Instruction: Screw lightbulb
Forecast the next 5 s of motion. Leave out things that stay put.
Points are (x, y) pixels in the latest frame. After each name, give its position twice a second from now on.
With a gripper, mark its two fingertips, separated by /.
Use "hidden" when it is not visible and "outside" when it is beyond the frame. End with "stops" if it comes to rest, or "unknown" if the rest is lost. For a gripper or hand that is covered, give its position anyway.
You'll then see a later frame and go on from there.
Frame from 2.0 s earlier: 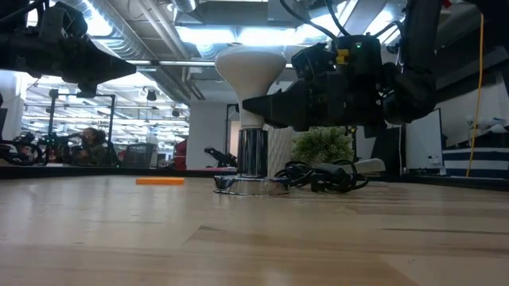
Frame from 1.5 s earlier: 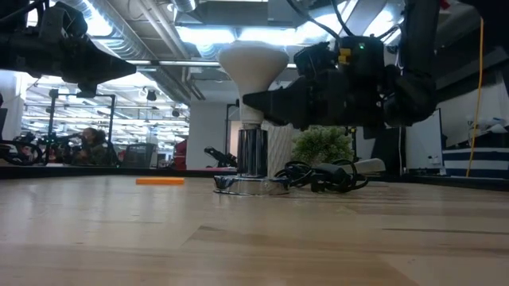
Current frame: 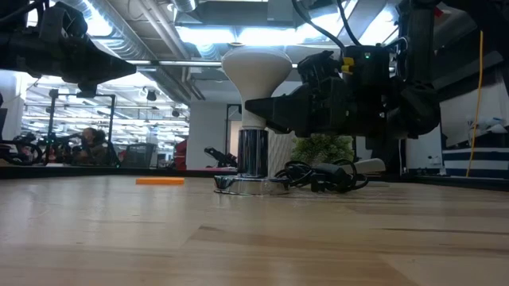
robot's left gripper: (135, 70)/(135, 70) (135, 70)/(135, 70) (136, 57)/(136, 57) (136, 64)/(136, 64) (151, 58)/(151, 58) (186, 55)/(186, 55) (225, 51)/(225, 51) (224, 46)/(224, 46) (227, 57)/(227, 57) (225, 58)/(225, 58) (247, 21)/(247, 21)

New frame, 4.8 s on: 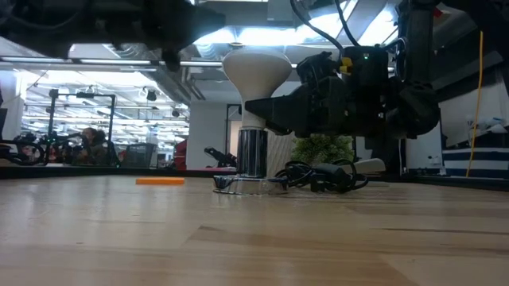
robot's left gripper: (227, 21)/(227, 21) (257, 32)/(257, 32) (253, 49)/(253, 49) stops
robot's right gripper: (249, 106)/(243, 111) (249, 106)/(243, 110) (249, 107)/(243, 111) (246, 119)/(242, 123) (249, 119)/(244, 122) (271, 112)/(264, 115) (296, 101)/(289, 104) (286, 89)/(286, 89) (276, 76)/(276, 76) (273, 66)/(273, 66) (273, 64)/(273, 64)

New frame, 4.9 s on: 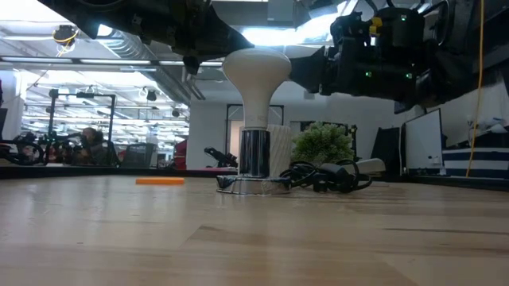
robot's left gripper: (252, 51)/(252, 51) (252, 52)/(252, 52) (251, 55)/(251, 55) (252, 59)/(252, 59) (255, 31)/(255, 31) (231, 26)/(231, 26) (229, 51)/(229, 51) (225, 59)/(225, 59) (220, 73)/(220, 73) (212, 72)/(212, 72) (218, 56)/(218, 56)
robot's right gripper: (274, 63)/(273, 63) (274, 65)/(273, 65) (275, 63)/(275, 63) (277, 61)/(276, 62) (276, 63)/(276, 63) (276, 63)/(276, 63) (276, 63)/(276, 63) (280, 60)/(279, 61) (283, 64)/(282, 65) (285, 44)/(285, 44) (276, 57)/(276, 57)

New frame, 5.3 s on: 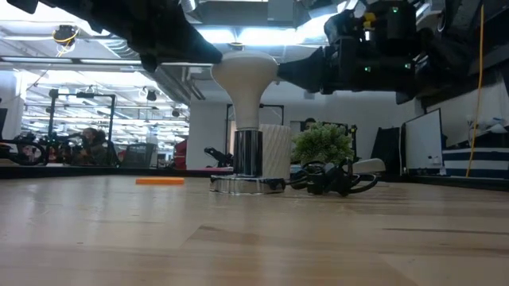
white lightbulb: (246, 88) (246, 88) (247, 88) (250, 88) (253, 88) stops
robot's left gripper: (221, 58)/(221, 58) (221, 60)/(221, 60) (220, 61)/(220, 61) (219, 63)/(219, 63) (220, 67)/(220, 67) (211, 45)/(211, 45) (215, 47)/(215, 47) (224, 46)/(224, 46) (224, 44)/(224, 44) (229, 51)/(229, 51) (232, 57)/(232, 57)
robot's right gripper: (272, 69)/(272, 69) (274, 70)/(274, 70) (279, 70)/(278, 70) (287, 69)/(287, 69) (287, 74)/(286, 74) (301, 57)/(300, 58) (292, 56)/(292, 56) (291, 61)/(291, 61) (291, 59)/(291, 59) (284, 71)/(284, 72) (281, 72)/(281, 72)

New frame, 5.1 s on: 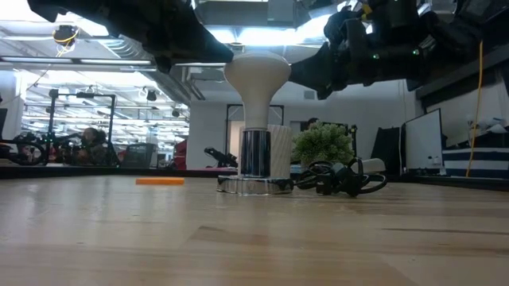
robot's left gripper: (232, 58)/(232, 58) (229, 62)/(229, 62) (226, 68)/(226, 68) (224, 63)/(224, 63) (222, 28)/(222, 28) (231, 53)/(231, 53) (230, 58)/(230, 58) (225, 61)/(225, 61) (217, 53)/(217, 53) (224, 42)/(224, 42) (230, 60)/(230, 60)
robot's right gripper: (282, 73)/(281, 73) (285, 70)/(284, 70) (294, 61)/(293, 62) (291, 50)/(291, 51) (285, 57)/(285, 57) (287, 71)/(287, 72) (290, 73)/(290, 73) (295, 68)/(294, 68) (295, 55)/(295, 56) (287, 62)/(287, 63) (285, 68)/(285, 68)

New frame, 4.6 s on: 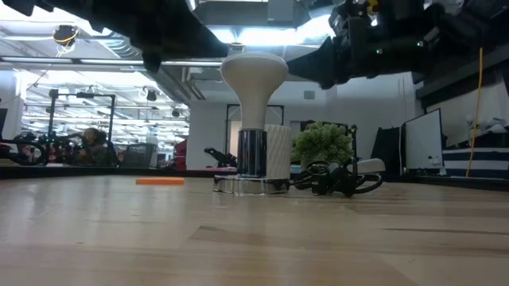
robot's left gripper: (226, 50)/(226, 50) (230, 60)/(230, 60) (227, 64)/(227, 64) (224, 59)/(224, 59) (225, 39)/(225, 39) (231, 60)/(231, 60) (231, 68)/(231, 68) (231, 79)/(231, 79) (224, 38)/(224, 38) (234, 46)/(234, 46) (236, 60)/(236, 60)
robot's right gripper: (285, 66)/(285, 66) (286, 68)/(286, 68) (290, 62)/(289, 63) (287, 46)/(287, 46) (285, 69)/(285, 69) (287, 78)/(287, 78) (288, 75)/(288, 76) (291, 63)/(291, 64) (291, 44)/(290, 45) (284, 73)/(284, 74) (285, 68)/(285, 69)

